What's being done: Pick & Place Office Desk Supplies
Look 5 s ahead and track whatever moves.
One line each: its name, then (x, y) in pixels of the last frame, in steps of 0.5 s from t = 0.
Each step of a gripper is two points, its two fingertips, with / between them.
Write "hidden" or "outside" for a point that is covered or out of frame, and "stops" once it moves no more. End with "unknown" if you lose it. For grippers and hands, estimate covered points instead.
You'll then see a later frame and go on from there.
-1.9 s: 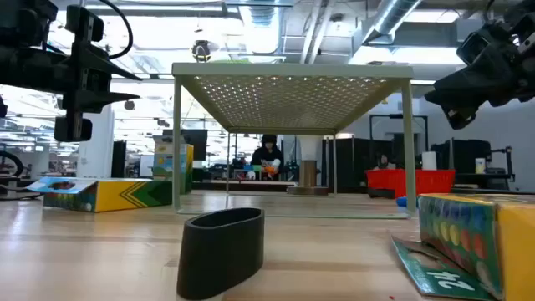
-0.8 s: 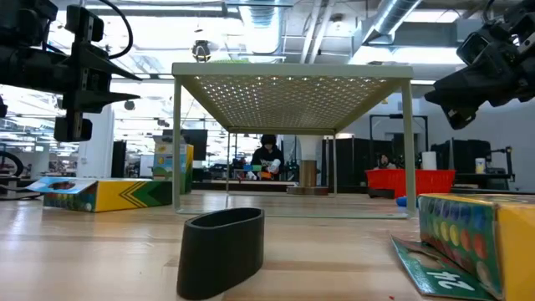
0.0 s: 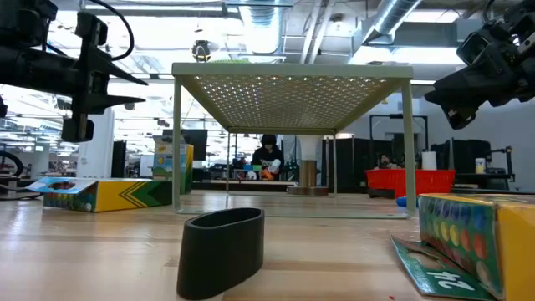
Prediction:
robot's left gripper: (145, 101)/(148, 88) (155, 74)/(155, 61) outside outside (113, 31)/(106, 11) (196, 51)/(188, 40) (196, 46)/(192, 38) (201, 71)/(193, 65) (182, 114)/(164, 116) (181, 136)/(161, 142) (177, 154)/(161, 158)
robot's right gripper: (433, 89)/(426, 99) (433, 89)/(425, 99) (422, 22)/(415, 35) outside/(421, 12) outside outside outside outside outside outside outside

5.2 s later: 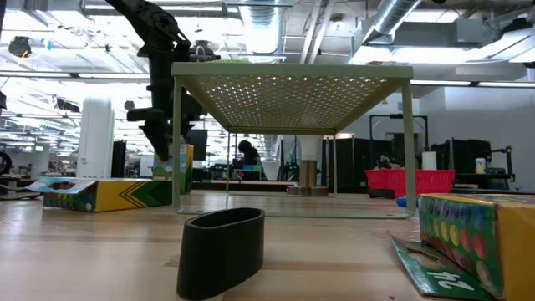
yellow and green crayon box: (173, 166) (178, 166) (198, 112) (224, 53) (243, 20) (256, 3) (258, 1) (262, 0) (262, 0) (262, 1) hidden
robot's left gripper: (176, 156)/(165, 158) (178, 153)/(176, 153) (196, 92)/(196, 91) (216, 37)/(215, 33) (237, 4)/outside outside outside outside outside outside (219, 11)/(219, 2)

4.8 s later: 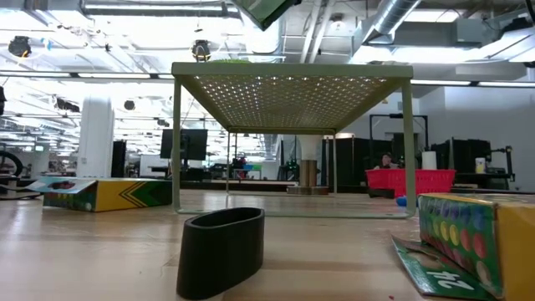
yellow and green crayon box: (262, 2) hidden (365, 19) (390, 65) (403, 106) (404, 135) (401, 146) (408, 155) (409, 161) (407, 165) (405, 167)
robot's left gripper: outside (203, 4)/outside outside (199, 12)/(204, 0) (210, 2)/outside outside outside outside stops
robot's right gripper: outside outside (353, 4)/(356, 8) (388, 47)/(394, 50) (397, 92)/(404, 94) (400, 118)/(408, 119) (403, 122)/(409, 126) (427, 143)/(433, 148) (425, 149)/(429, 155) (417, 144)/(426, 154) (409, 135)/(418, 150)

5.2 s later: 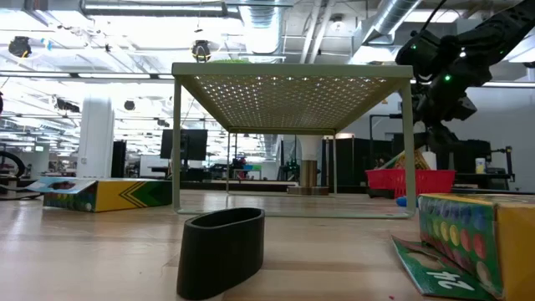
robot's right gripper: (407, 133)/(415, 148) (401, 123)/(405, 139) (381, 86)/(388, 103) (363, 66)/(372, 77) (377, 82)/(377, 84) (381, 113)/(375, 111) (401, 126)/(389, 126) (411, 143)/(398, 143) (409, 153)/(397, 151) (408, 158)/(396, 156) (413, 169)/(403, 168)

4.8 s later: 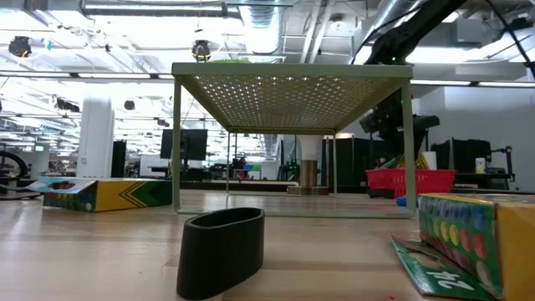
robot's right gripper: (413, 163)/(402, 162) (407, 166)/(401, 165) (398, 162)/(395, 162) (396, 163)/(393, 162) (395, 162)/(393, 162) (384, 127)/(385, 126) (383, 86)/(386, 91) (423, 41)/(425, 53) outside/(491, 11) outside outside

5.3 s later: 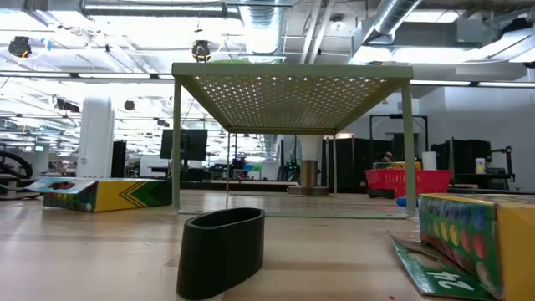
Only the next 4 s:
yellow and green crayon box: (107, 194) (107, 194) (107, 194) (107, 194) (111, 194) (120, 183) (110, 167) (82, 183) (57, 197)
robot's left gripper: outside outside/(22, 80) (13, 102)/outside (62, 132)/(26, 164) (97, 157)/(77, 190) (92, 179)/(92, 180) (94, 95)/(94, 95) (105, 12)/(105, 12) outside

